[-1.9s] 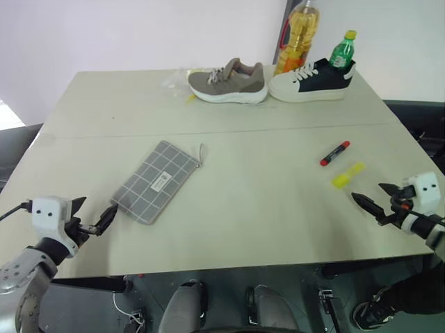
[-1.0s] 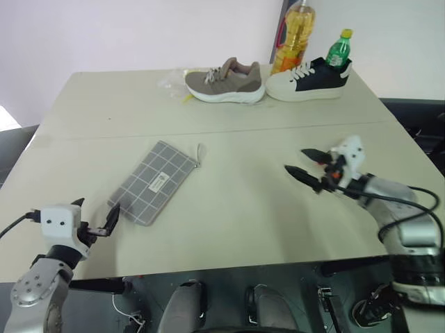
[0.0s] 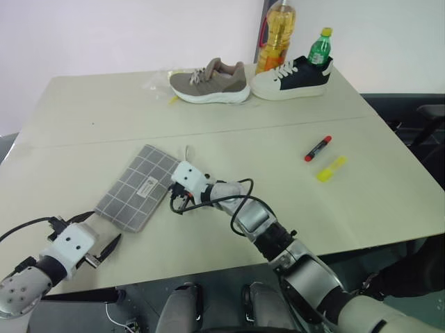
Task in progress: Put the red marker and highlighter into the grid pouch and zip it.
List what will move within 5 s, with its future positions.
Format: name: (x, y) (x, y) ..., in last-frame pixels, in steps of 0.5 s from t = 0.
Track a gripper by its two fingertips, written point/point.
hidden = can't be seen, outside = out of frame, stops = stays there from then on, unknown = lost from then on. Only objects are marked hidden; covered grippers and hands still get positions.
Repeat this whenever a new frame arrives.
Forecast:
gray grid pouch: (138, 188) (140, 186) (141, 184) (180, 170) (206, 163) (214, 161) (233, 150) (252, 150) (238, 140) (240, 135) (234, 137)
red and black marker: (318, 148) (318, 148) (318, 148) (318, 148) (320, 148) (321, 149) (326, 151) (326, 151) hidden (323, 151) (316, 137)
left gripper: (95, 212)/(121, 234) (113, 210)/(126, 226) (131, 208)/(132, 217) (161, 193)/(163, 197) (181, 185)/(185, 187) (189, 183)/(192, 185) (212, 173)/(216, 175) (229, 169)/(232, 171) (215, 161)/(218, 163) (213, 158)/(216, 161) (206, 160)/(209, 162)
right gripper: (169, 189)/(172, 180) (167, 189)/(170, 179) (166, 189)/(169, 178) (208, 160)/(222, 145) (233, 151)/(249, 137) (235, 153)/(243, 144) (228, 164)/(231, 160) (225, 176)/(227, 172) (282, 157)/(301, 138) (314, 155)/(331, 150) (316, 142)/(323, 139)

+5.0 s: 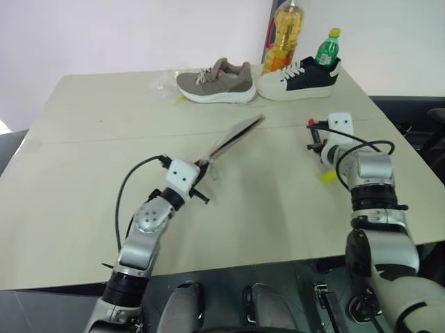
gray grid pouch: (234, 137) (221, 141) (225, 150) (227, 154) (237, 162) (237, 155) (243, 149) (246, 150) (246, 152) (252, 160) (254, 166)
red and black marker: (316, 137) (272, 135) (260, 145) (238, 161) (247, 162) (247, 152) (253, 146) (254, 147) (254, 150) hidden (266, 162)
yellow highlighter: (336, 171) (336, 171) (336, 171) (336, 171) (336, 171) (336, 171) (337, 170) (313, 163) (284, 155) (271, 156) (262, 166)
left gripper: (206, 160)/(209, 162) (190, 163)/(194, 166) (192, 168)/(195, 172) (201, 178)/(204, 183) (205, 182)/(209, 187) (207, 173)/(210, 176) (215, 167)/(218, 170) (214, 165)/(218, 169) (211, 165)/(215, 169) (216, 176)/(219, 180) (222, 179)/(225, 184)
right gripper: (316, 142)/(323, 139) (280, 141)/(283, 137) (266, 147)/(267, 143) (247, 161)/(247, 154) (252, 171)/(248, 145) (303, 161)/(317, 142) (321, 170)/(342, 162) (306, 166)/(320, 160) (285, 159)/(290, 151) (278, 156)/(277, 147) (267, 167)/(263, 154)

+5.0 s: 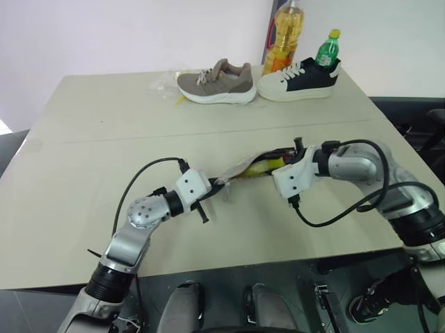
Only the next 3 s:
gray grid pouch: (254, 166) (243, 136) (245, 132) (243, 139) (237, 152) (232, 166) (232, 176)
red and black marker: (266, 162) (257, 126) (254, 121) hidden hidden hidden hidden
yellow highlighter: (262, 166) (250, 130) hidden hidden hidden hidden hidden
left gripper: (222, 179)/(225, 184) (215, 153)/(218, 157) (224, 152)/(226, 156) (224, 155)/(227, 159) (214, 164)/(217, 166) (183, 174)/(199, 182) (149, 178)/(177, 188)
right gripper: (267, 167)/(263, 154) (268, 130)/(282, 106) (241, 154)/(249, 142) (251, 145)/(254, 140) (284, 132)/(288, 127) (301, 149)/(312, 137) (307, 157)/(325, 142)

